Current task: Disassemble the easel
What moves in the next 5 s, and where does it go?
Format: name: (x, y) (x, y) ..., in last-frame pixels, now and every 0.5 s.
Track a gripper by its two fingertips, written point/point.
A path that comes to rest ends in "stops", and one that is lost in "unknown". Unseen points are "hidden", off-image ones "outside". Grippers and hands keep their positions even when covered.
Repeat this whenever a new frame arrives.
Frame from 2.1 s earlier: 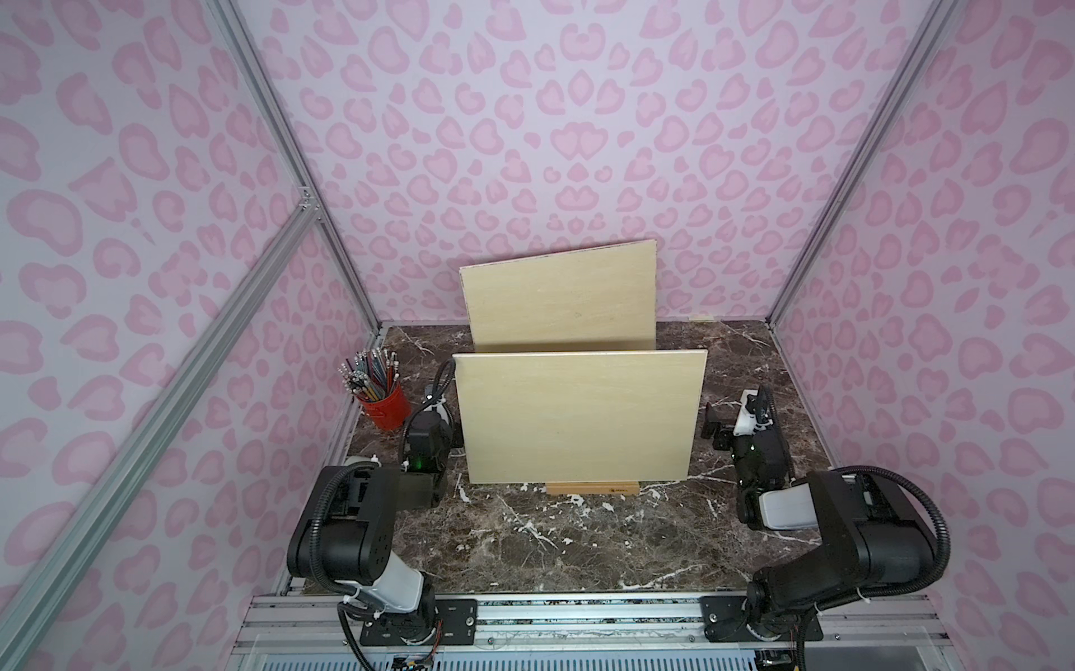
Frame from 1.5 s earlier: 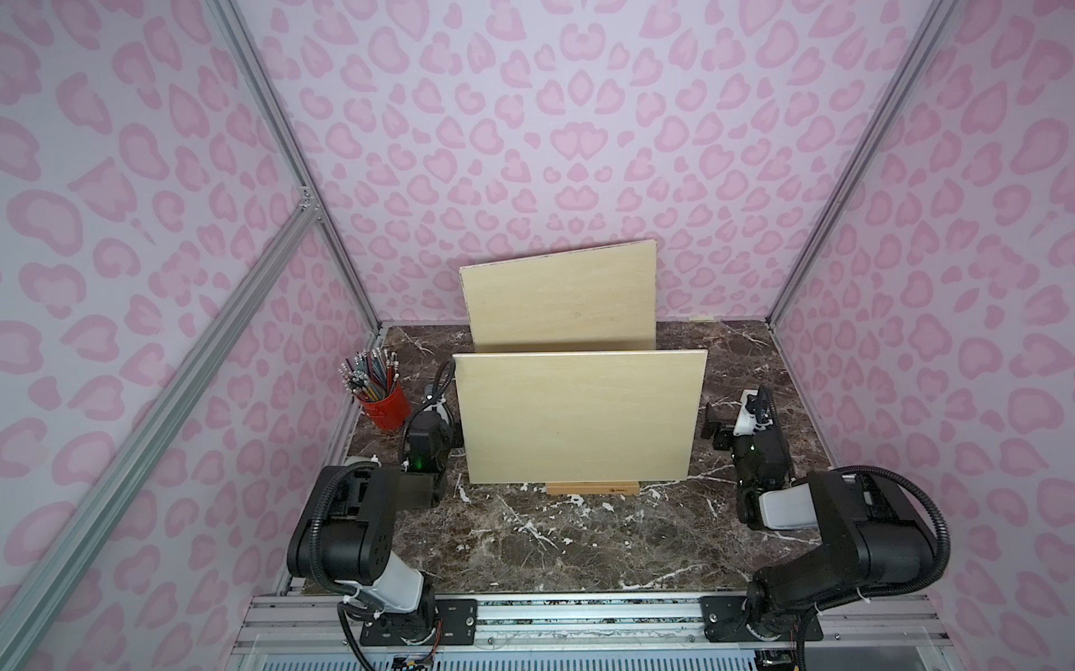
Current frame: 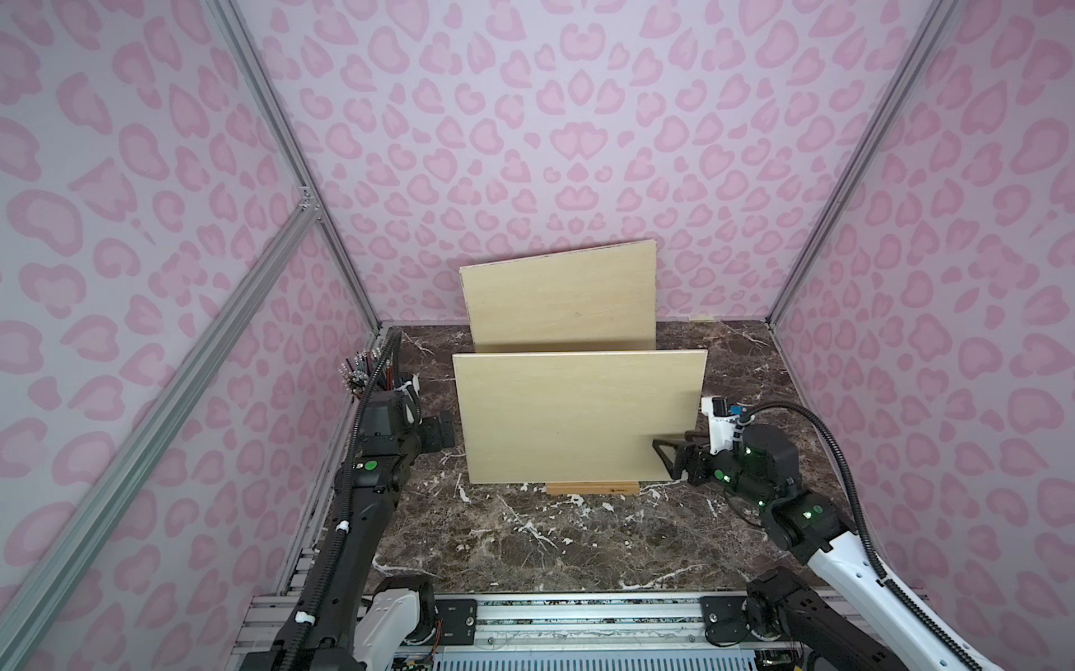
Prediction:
light plywood board: (580, 418) (579, 416) (576, 411) (573, 408) (573, 408) (573, 408) (573, 403) (573, 398) (575, 392) (571, 378) (567, 368)
small wooden easel: (590, 436) (590, 433) (590, 427) (591, 421) (591, 421) (591, 421) (590, 417) (588, 413) (588, 407) (585, 392) (583, 381)
robot's left gripper: (405, 422)/(450, 416) (419, 429)/(461, 425) (429, 431)/(470, 429) (430, 434)/(470, 431) (422, 452)/(462, 445) (455, 439)/(486, 438) (466, 417)/(490, 420) (471, 404)/(491, 407) (475, 396)/(488, 398) (493, 396)/(495, 397) (493, 396)/(495, 397)
robot's right gripper: (655, 442)/(684, 436) (630, 465)/(657, 462) (633, 434)/(661, 436) (636, 420)/(664, 421) (638, 465)/(664, 464) (647, 459)/(672, 458) (646, 455)/(668, 455) (634, 446)/(654, 447) (640, 444)/(659, 446) (648, 443)/(664, 446) (654, 418)/(663, 427)

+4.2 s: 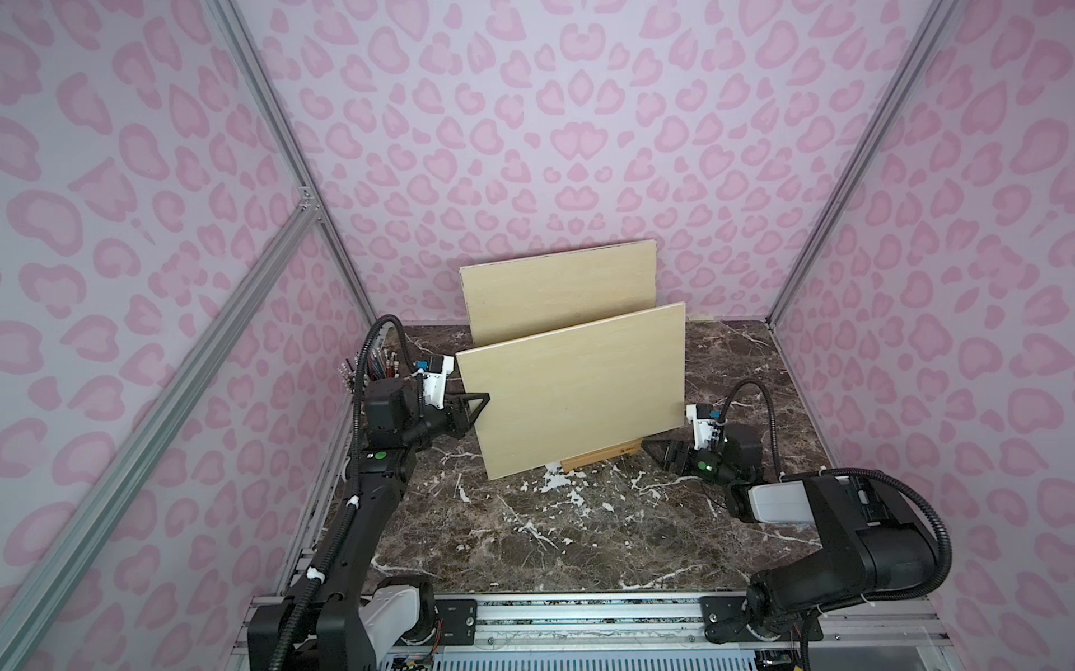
light plywood board: (576, 391) (568, 369) (567, 367) (565, 366) (564, 364) (564, 363) (567, 359) (572, 353) (586, 372) (588, 419) (591, 428)
small wooden easel: (588, 406) (583, 382) (582, 381) (582, 379) (581, 377) (581, 376) (581, 376) (581, 376) hidden (581, 376) (581, 376)
robot's left gripper: (479, 394)/(488, 397) (492, 393)/(495, 394) (494, 399)/(496, 401) (494, 399)/(496, 400) (493, 395)/(496, 397) (494, 393)/(496, 395) (499, 392)/(501, 393) (500, 388)/(502, 389) (507, 405)/(509, 407) (510, 443)/(512, 444) (510, 443)/(512, 444)
robot's right gripper: (643, 443)/(660, 444) (655, 434)/(668, 439) (648, 402)/(656, 411) (640, 372)/(647, 380) (638, 364)/(642, 373) (637, 360)/(640, 370) (633, 361)/(634, 370) (640, 353)/(642, 362) (655, 374)/(657, 384) (661, 436)/(667, 447) (663, 434)/(670, 442)

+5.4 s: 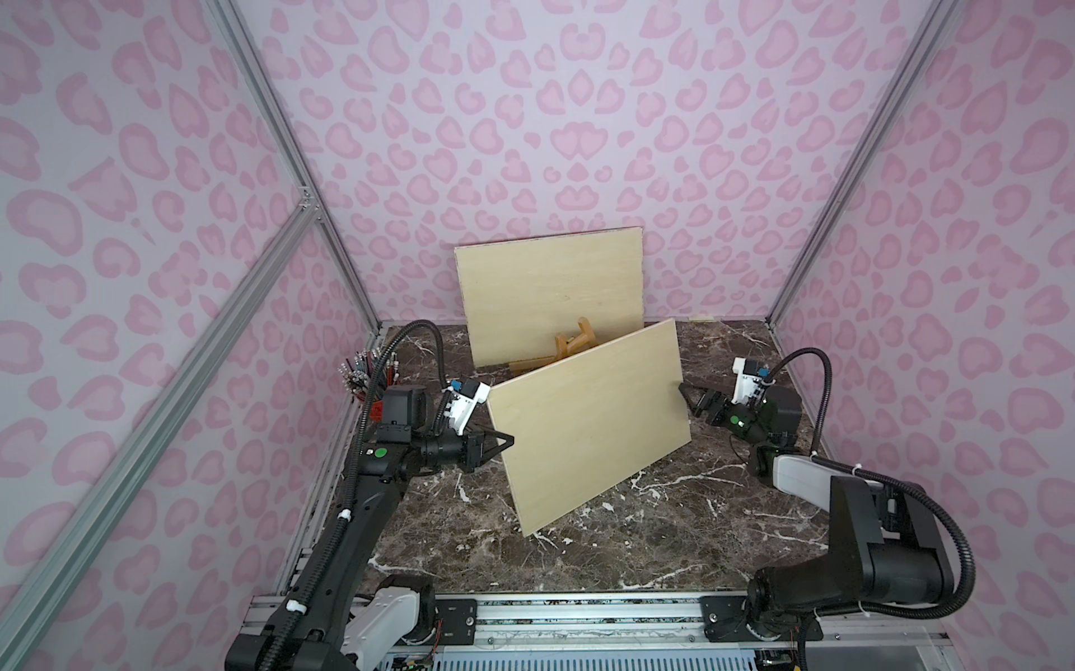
light plywood board: (593, 426) (593, 423) (598, 436) (605, 462) (620, 480) (645, 478) (671, 471) (698, 463) (708, 461) stops
robot's left gripper: (511, 440)/(513, 441) (512, 435)/(514, 436) (512, 438)/(514, 439) (514, 453)/(516, 453) (524, 461)/(528, 460) (548, 469)/(554, 468) (586, 465)/(594, 464) (607, 462)/(614, 462) stops
robot's right gripper: (681, 386)/(700, 391) (667, 393)/(683, 397) (663, 409)/(681, 409) (677, 450)/(700, 455) (693, 463)/(721, 478) (685, 452)/(710, 467) (679, 447)/(703, 459) (692, 439)/(717, 452) (695, 369)/(727, 380) (684, 351)/(720, 356) (696, 368)/(731, 371)

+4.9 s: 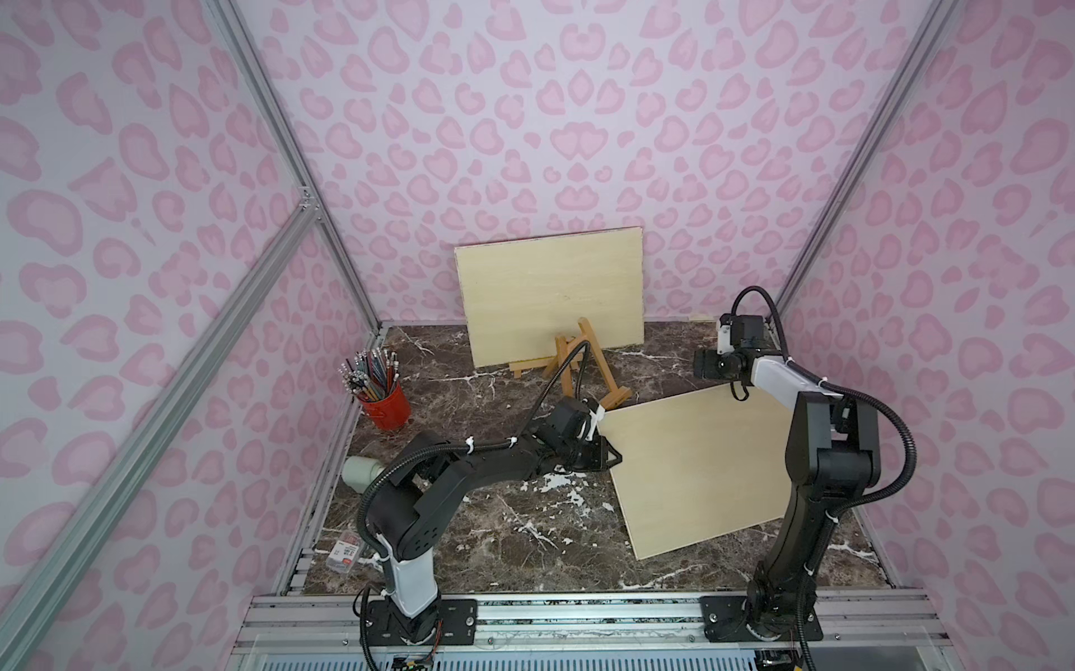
light plywood board: (709, 461) (716, 472) (717, 473) (717, 473) (712, 476) (704, 480) (704, 480) (704, 480) (704, 480) (722, 478) (737, 481)
robot's left gripper: (611, 461)/(619, 460) (599, 461)/(600, 461) (609, 464)/(610, 464) (610, 463)/(610, 463) (610, 463)/(611, 463) (603, 474)/(603, 474) (607, 473)/(607, 473) (579, 468)/(608, 471) (585, 461)/(617, 463) (609, 450)/(638, 453) (630, 453)/(659, 458)
robot's right gripper: (696, 365)/(731, 367) (707, 391)/(744, 394) (762, 392)/(801, 406) (772, 414)/(809, 435) (771, 438)/(809, 462) (768, 435)/(808, 460) (750, 416)/(791, 436) (735, 414)/(775, 430) (728, 417)/(767, 432) stops

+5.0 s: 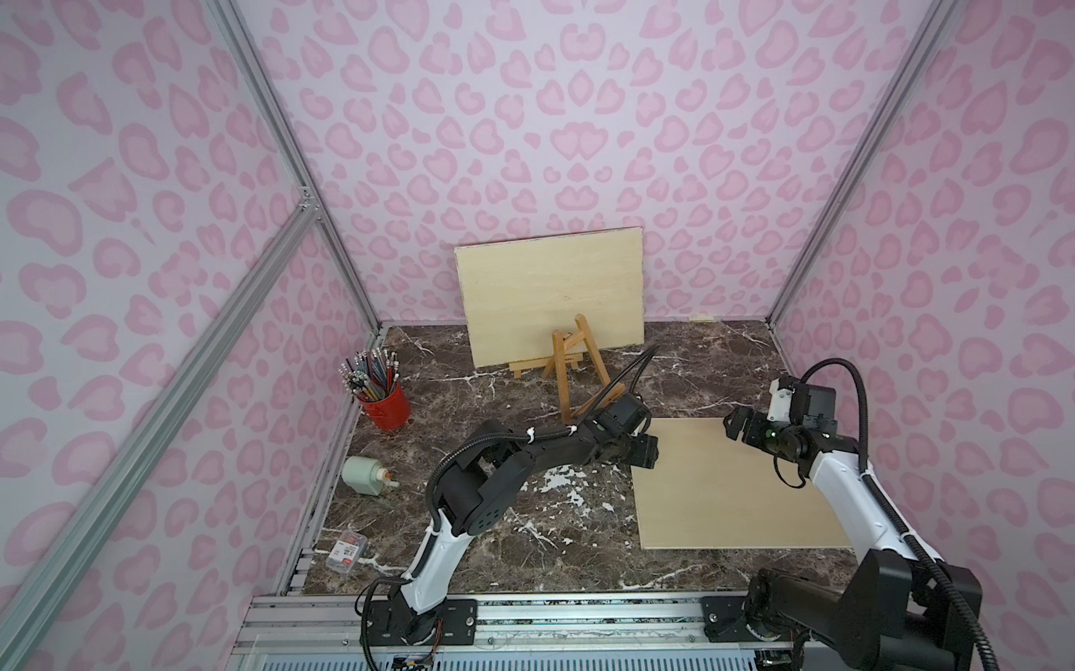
small wooden easel: (580, 372) (580, 372) (580, 372) (580, 372) (576, 376) (574, 374) (572, 410) (569, 428) (568, 464) (570, 476) (567, 484)
robot's left gripper: (629, 453)/(658, 458) (607, 457)/(642, 464) (538, 468)/(575, 473) (506, 466)/(545, 468) (501, 462)/(539, 462) (492, 448)/(529, 442) (497, 426)/(524, 418) (538, 438)/(557, 435) (541, 484)/(563, 481) (524, 487)/(548, 483) (501, 475)/(530, 471)
robot's right gripper: (726, 421)/(765, 436) (681, 416)/(718, 422) (604, 393)/(633, 383) (588, 375)/(608, 364) (586, 376)/(594, 371) (586, 376)/(591, 372) (584, 405)/(589, 400) (574, 417)/(579, 412) (582, 468)/(588, 465) (586, 477)/(592, 474) (583, 485)/(589, 483)

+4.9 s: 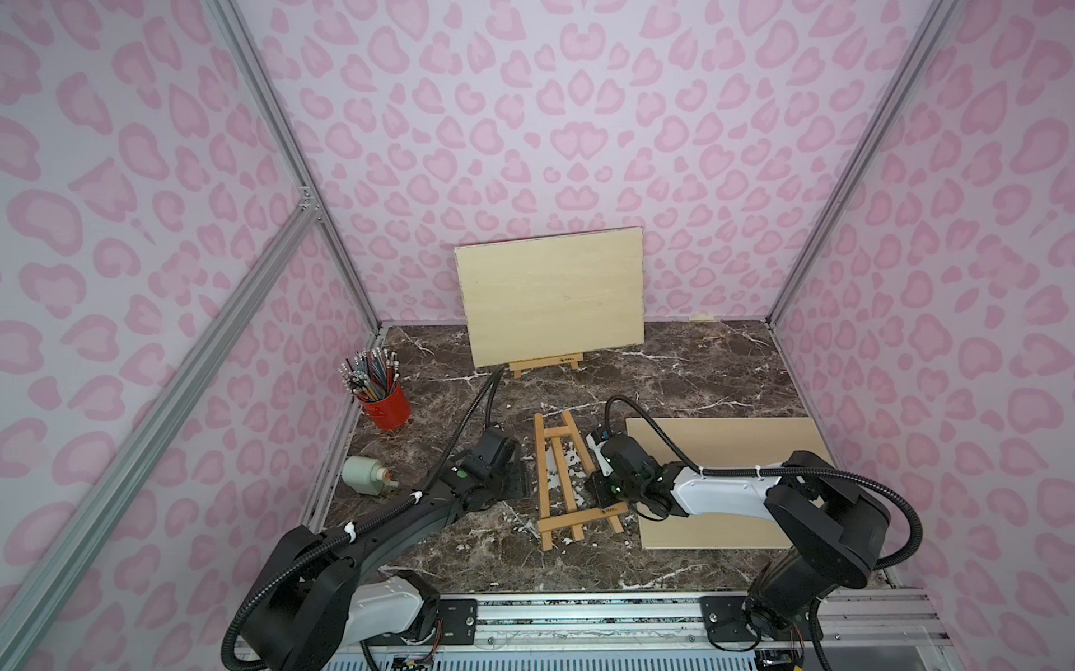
small wooden easel: (568, 483) (564, 487) (562, 488) (559, 488) (542, 490) (489, 501) (462, 507) stops
robot's left gripper: (499, 483)/(527, 478) (511, 463)/(541, 461) (550, 472)/(582, 469) (577, 480)/(601, 477) (566, 487)/(573, 486) (504, 495)/(512, 493) (486, 498)/(495, 497) (477, 480)/(507, 475) (481, 471)/(521, 465) stops
robot's right gripper: (586, 485)/(592, 483) (581, 486)/(590, 483) (606, 485)/(626, 481) (645, 477)/(666, 478) (642, 478)/(663, 478) (631, 474)/(650, 473) (613, 465)/(633, 463) (580, 399)/(602, 401) (565, 362)/(582, 372) (565, 352)/(576, 362) (572, 350)/(579, 357)

